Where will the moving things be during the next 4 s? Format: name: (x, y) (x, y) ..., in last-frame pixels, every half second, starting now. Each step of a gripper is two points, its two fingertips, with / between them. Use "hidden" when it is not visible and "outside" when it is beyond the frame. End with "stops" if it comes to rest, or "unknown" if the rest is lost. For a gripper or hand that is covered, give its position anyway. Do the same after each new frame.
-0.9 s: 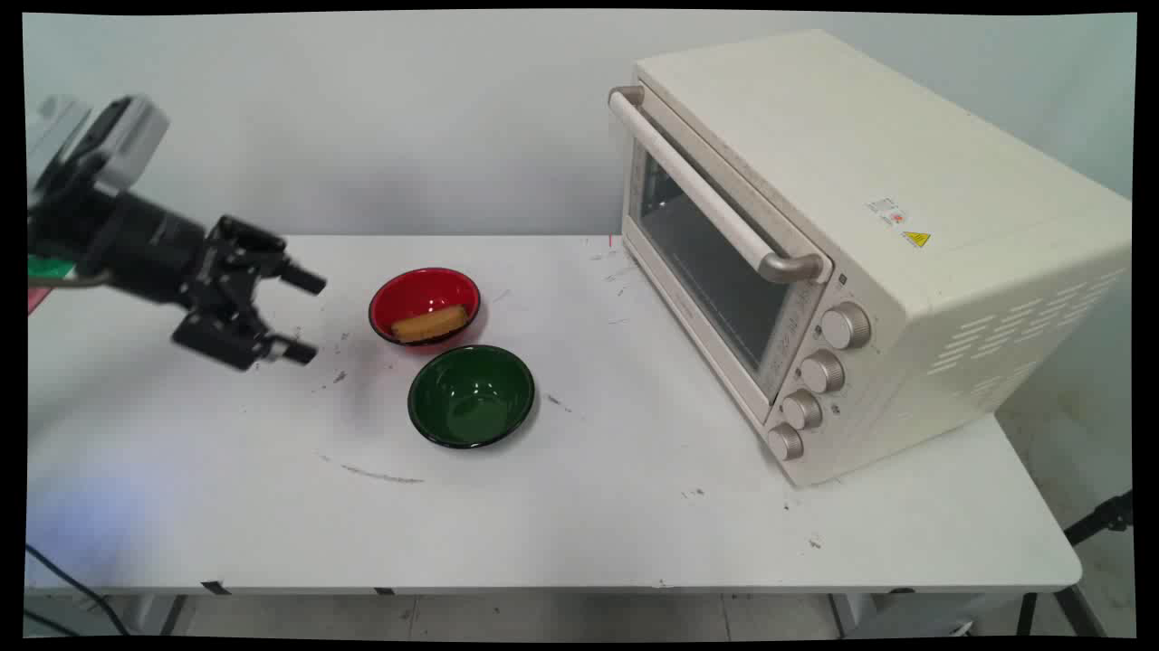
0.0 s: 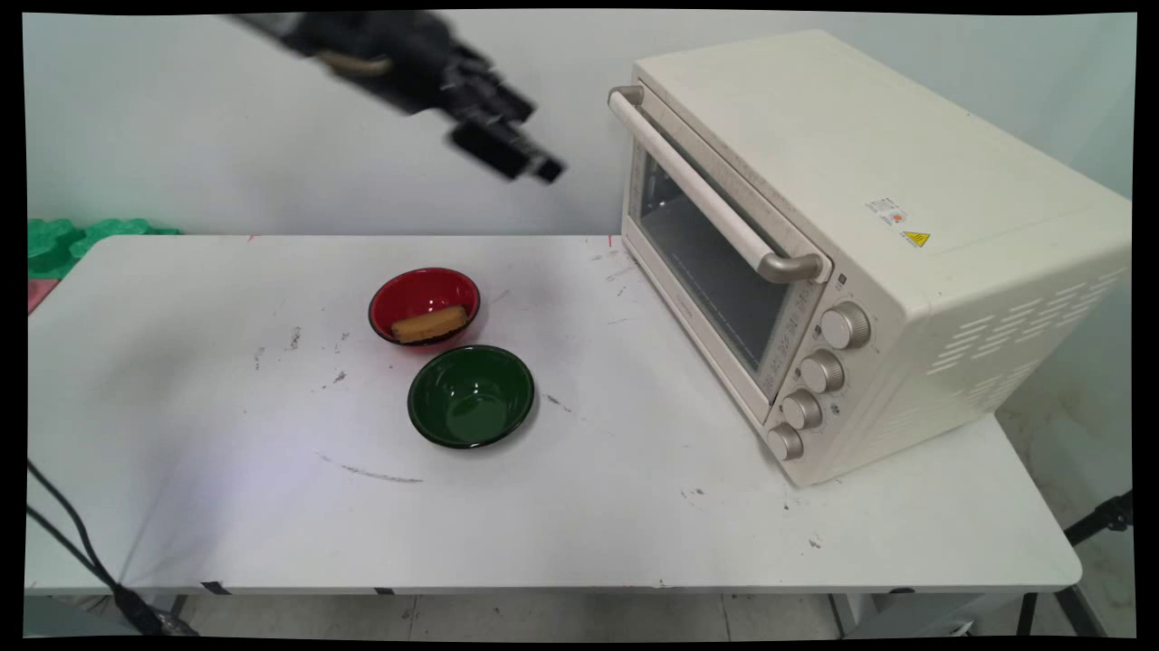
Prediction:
toaster oven door with handle: (715, 248) (715, 248) (715, 248) (715, 248) (704, 251) (694, 254) (681, 259) (657, 274) (637, 286)
black robot gripper: (560, 175)/(532, 114) (678, 157)/(645, 101) (719, 176)/(680, 125) (726, 182)/(689, 140) (701, 195)/(667, 154) (676, 209)/(645, 167) (649, 225)/(622, 184) (617, 254)/(593, 215) (586, 269)/(565, 235)

